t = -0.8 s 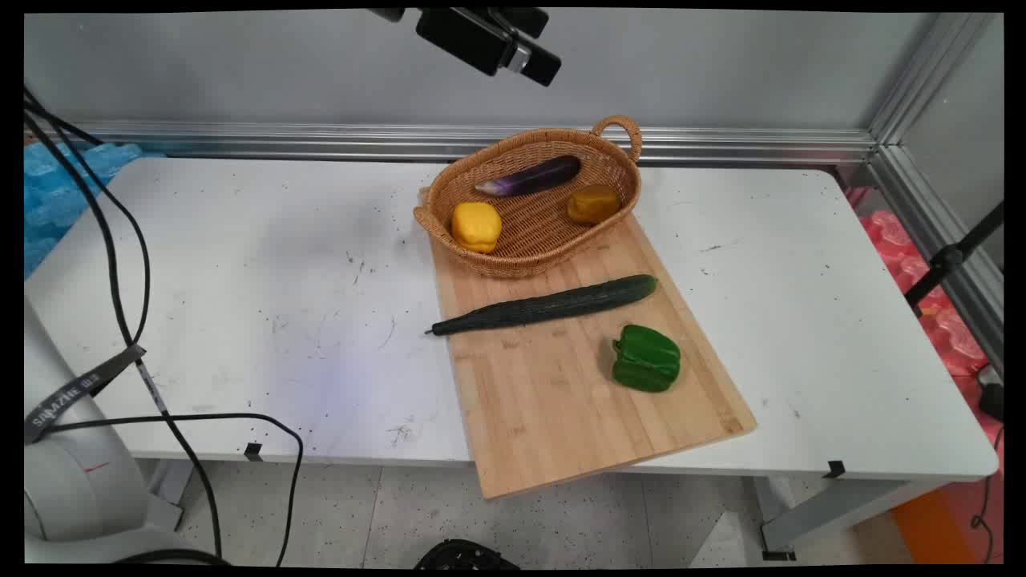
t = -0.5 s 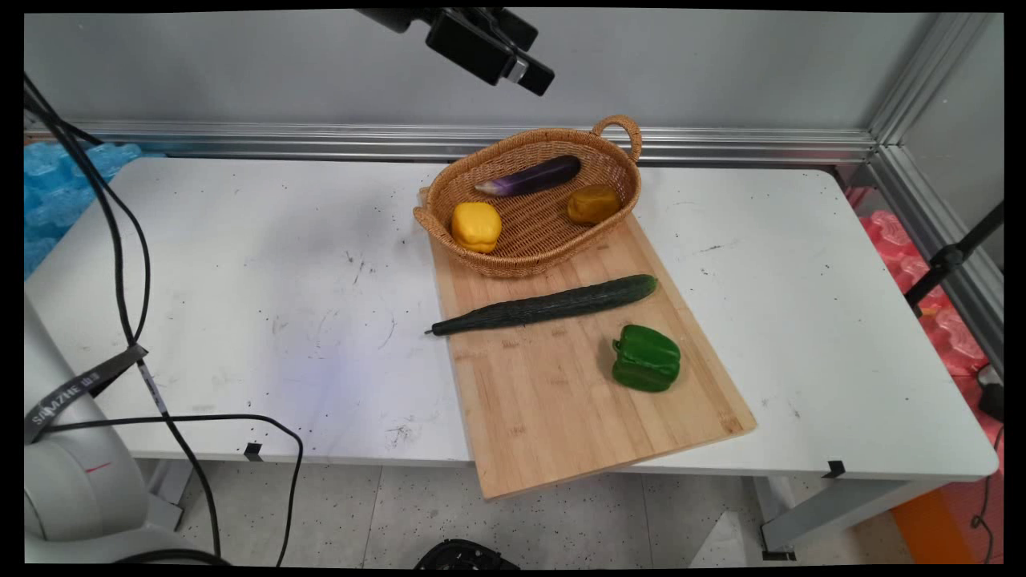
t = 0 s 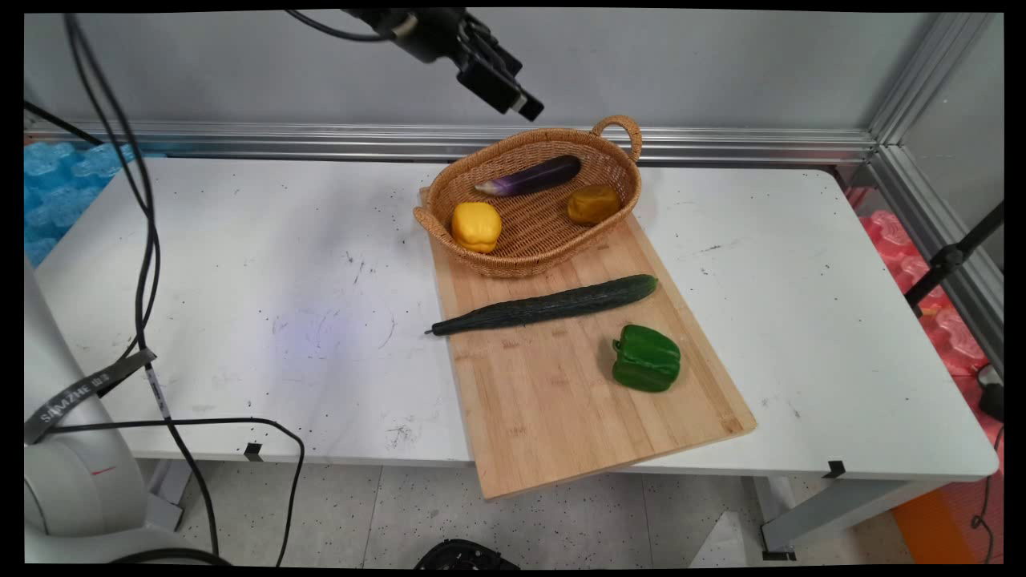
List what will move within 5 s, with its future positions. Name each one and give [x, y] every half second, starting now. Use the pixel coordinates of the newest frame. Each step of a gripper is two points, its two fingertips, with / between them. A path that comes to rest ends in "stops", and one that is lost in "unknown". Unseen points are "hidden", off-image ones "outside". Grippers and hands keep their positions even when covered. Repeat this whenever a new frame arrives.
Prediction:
brown potato: [593, 204] [593, 204] [593, 204] [593, 204] [593, 202] [586, 192] [568, 169] [547, 154] [526, 201] [510, 252] [512, 316]
black robot gripper: [535, 112]/[518, 67] [550, 148]/[535, 105] [567, 183]/[555, 140] [584, 213]/[574, 171] [592, 222]/[582, 183] [590, 210]/[580, 177] [571, 189]/[561, 154] [548, 176]/[539, 139] [523, 225]/[519, 180] [504, 277]/[504, 226] [504, 342]/[508, 289]

